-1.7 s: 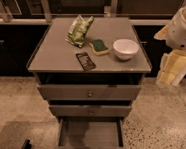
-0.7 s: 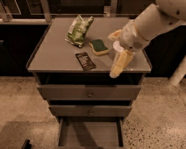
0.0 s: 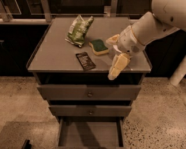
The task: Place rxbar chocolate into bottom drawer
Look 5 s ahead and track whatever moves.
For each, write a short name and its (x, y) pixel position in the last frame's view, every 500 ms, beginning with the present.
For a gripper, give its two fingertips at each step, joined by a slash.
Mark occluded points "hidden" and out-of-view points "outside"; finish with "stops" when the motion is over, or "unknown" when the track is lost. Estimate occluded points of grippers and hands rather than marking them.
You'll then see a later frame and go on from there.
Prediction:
dark chocolate rxbar: (86, 61) (86, 61) (86, 61) (86, 61) (86, 61) (86, 61) (84, 61) (82, 59) (81, 57) (81, 59) (81, 65)
robot gripper with yellow fingers: (106, 42)/(110, 78) (102, 42)/(105, 75) (94, 42)/(97, 72) (86, 43)/(89, 71) (84, 47)/(87, 73) (84, 48)/(86, 73) (82, 51)/(84, 70) (79, 53)/(81, 64) (79, 54)/(80, 60) (79, 57)/(80, 61) (79, 62)/(79, 67)

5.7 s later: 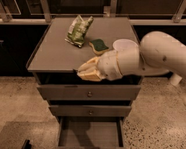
dark chocolate rxbar: (81, 73) (83, 87) (85, 94) (94, 106) (102, 117) (107, 125) (106, 127) (106, 128) (110, 130) (112, 131) (114, 133)
robot gripper with yellow fingers: (78, 70)/(78, 74) (80, 83)/(79, 87) (83, 88)/(82, 92) (92, 101)/(91, 104) (102, 113)/(100, 116) (108, 122)/(106, 124) (107, 123)/(106, 125) (107, 124)/(106, 126) (110, 125)/(110, 128) (114, 127)/(113, 129) (115, 129)/(114, 131)

